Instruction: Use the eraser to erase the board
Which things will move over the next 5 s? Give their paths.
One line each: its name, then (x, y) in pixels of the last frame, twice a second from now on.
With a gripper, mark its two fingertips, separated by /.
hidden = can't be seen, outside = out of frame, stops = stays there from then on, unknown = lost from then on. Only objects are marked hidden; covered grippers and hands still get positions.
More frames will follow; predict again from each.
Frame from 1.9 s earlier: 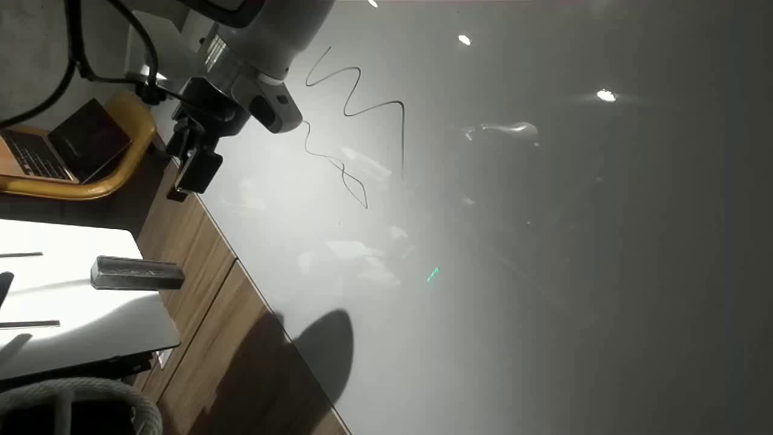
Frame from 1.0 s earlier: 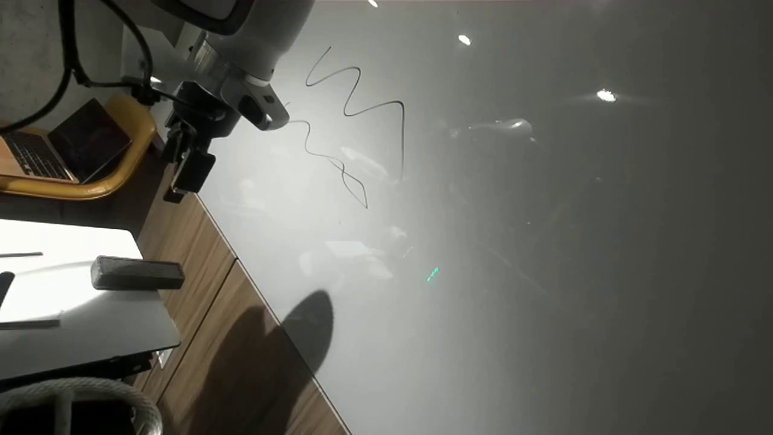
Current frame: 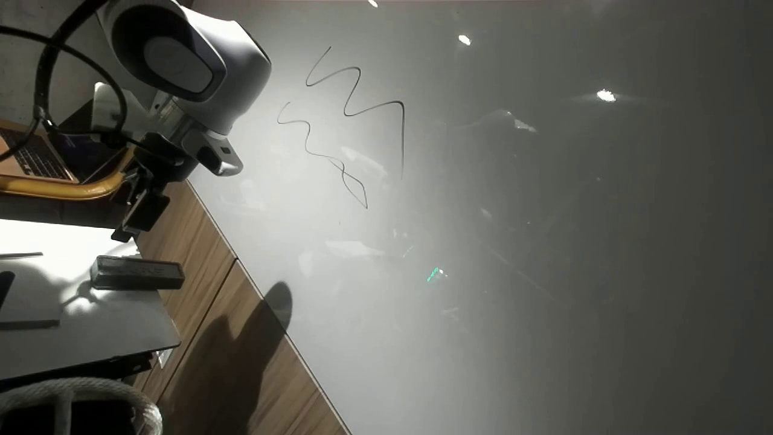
dark rectangular whiteboard eraser: (137, 273) (137, 273) (137, 273) (137, 273) (137, 273) (137, 273) (137, 273) (137, 273) (141, 267) (184, 200) (235, 130)
gripper: (119, 239)/(117, 206) (114, 266)/(96, 232) (145, 269)/(120, 241) (151, 267)/(137, 241) (134, 280)/(127, 253) (131, 275)/(126, 248) (128, 279)/(126, 252) (122, 281)/(122, 261) (126, 274)/(125, 258) (168, 213)/(160, 201) (232, 129)/(220, 121)

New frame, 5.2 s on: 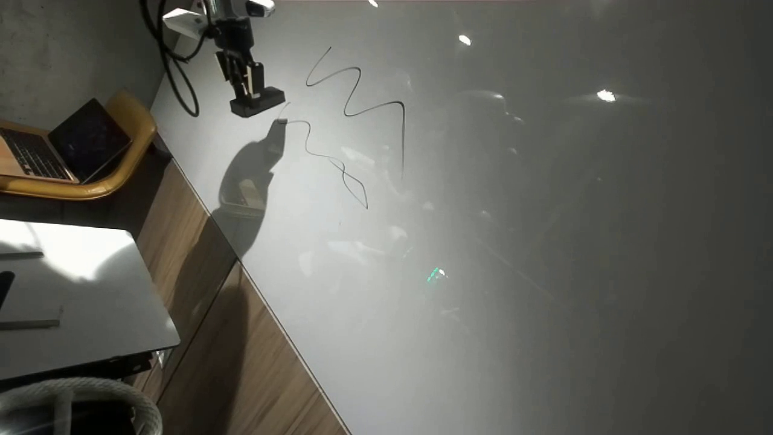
dark rectangular whiteboard eraser: (257, 101) (287, 63) (307, 59) (329, 68) (374, 99) (414, 130) (398, 162) (373, 165) (400, 158) (396, 153) (370, 123)
gripper: (257, 107)/(244, 101) (291, 68)/(278, 64) (322, 73)/(309, 71) (324, 79)/(312, 75) (347, 108)/(335, 104) (422, 150)/(408, 144) (408, 186)/(394, 175) (360, 182)/(347, 171) (401, 178)/(384, 168) (398, 173)/(381, 164) (370, 143)/(353, 136)

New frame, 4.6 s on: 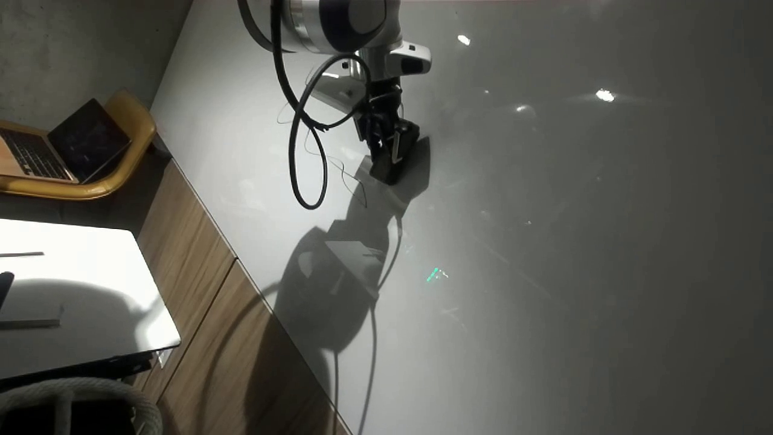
dark rectangular whiteboard eraser: (394, 152) (364, 116) (334, 79) (308, 63) (301, 69) (326, 74) (374, 80) (426, 113) (434, 141) (378, 162) (333, 163)
gripper: (394, 171)/(378, 162) (364, 134)/(347, 127) (335, 86)/(319, 82) (312, 77)/(296, 74) (304, 86)/(289, 83) (325, 93)/(310, 91) (382, 98)/(365, 97) (456, 139)/(434, 139) (449, 162)/(428, 160) (372, 183)/(356, 177) (331, 194)/(317, 188)

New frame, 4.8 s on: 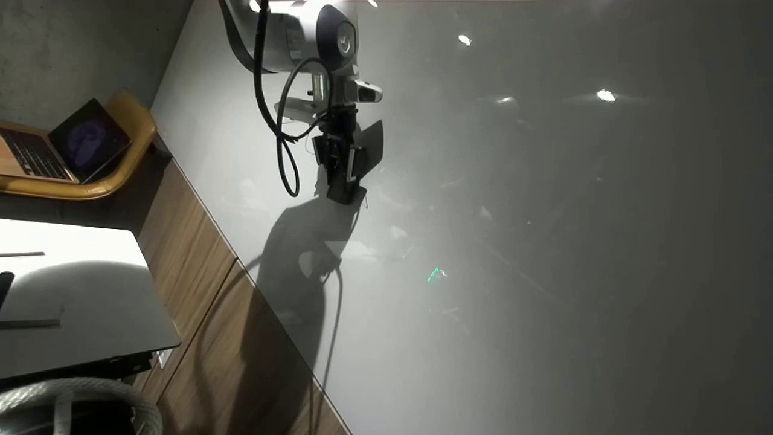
dark rectangular whiteboard eraser: (347, 174) (313, 147) (279, 121) (271, 116) (282, 120) (323, 147) (368, 177) (407, 205) (357, 195) (360, 171) (372, 160)
gripper: (348, 191)/(333, 185) (307, 180)/(294, 175) (283, 136)/(269, 132) (274, 129)/(260, 126) (284, 133)/(271, 130) (323, 152)/(310, 150) (383, 200)/(367, 195) (409, 224)/(393, 216) (357, 214)/(343, 205) (359, 184)/(344, 177) (379, 176)/(363, 170)

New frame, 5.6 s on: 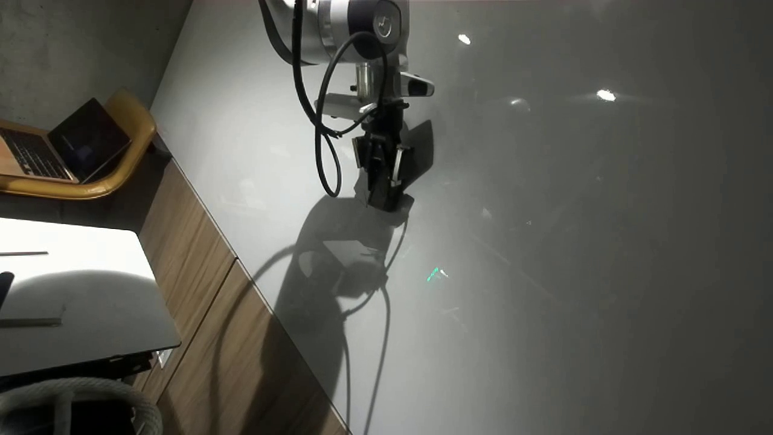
dark rectangular whiteboard eraser: (390, 179) (368, 174) (359, 152) (337, 151) (316, 150) (246, 178) (174, 210) (137, 240) (129, 256) (127, 261) (127, 267)
gripper: (392, 197)/(375, 191) (367, 196)/(351, 190) (364, 170)/(346, 167) (365, 163)/(347, 161) (322, 166)/(306, 160) (253, 181)/(238, 171) (164, 224)/(153, 207) (123, 254)/(115, 234) (115, 268)/(108, 247) (112, 275)/(106, 253) (111, 281)/(105, 259)

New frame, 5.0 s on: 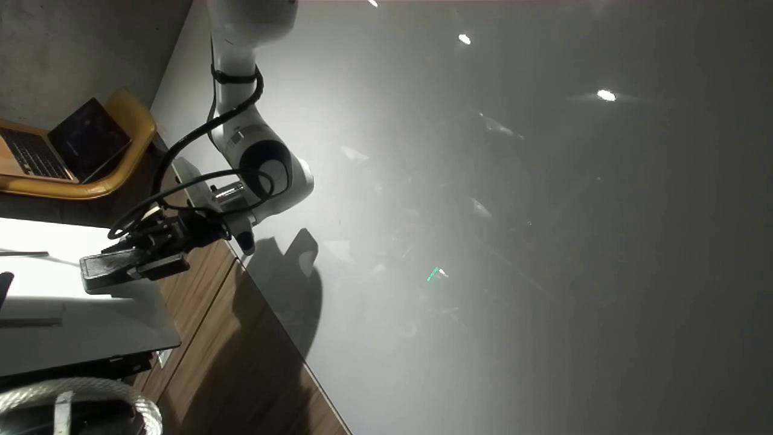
gripper: (111, 281)/(105, 259) (119, 287)/(110, 256) (127, 287)/(115, 251) (137, 272)/(121, 238) (134, 260)/(115, 227) (131, 271)/(110, 237) (113, 282)/(91, 246) (109, 275)/(85, 239) (126, 272)/(101, 238) (178, 224)/(154, 194) (191, 184)/(167, 155)

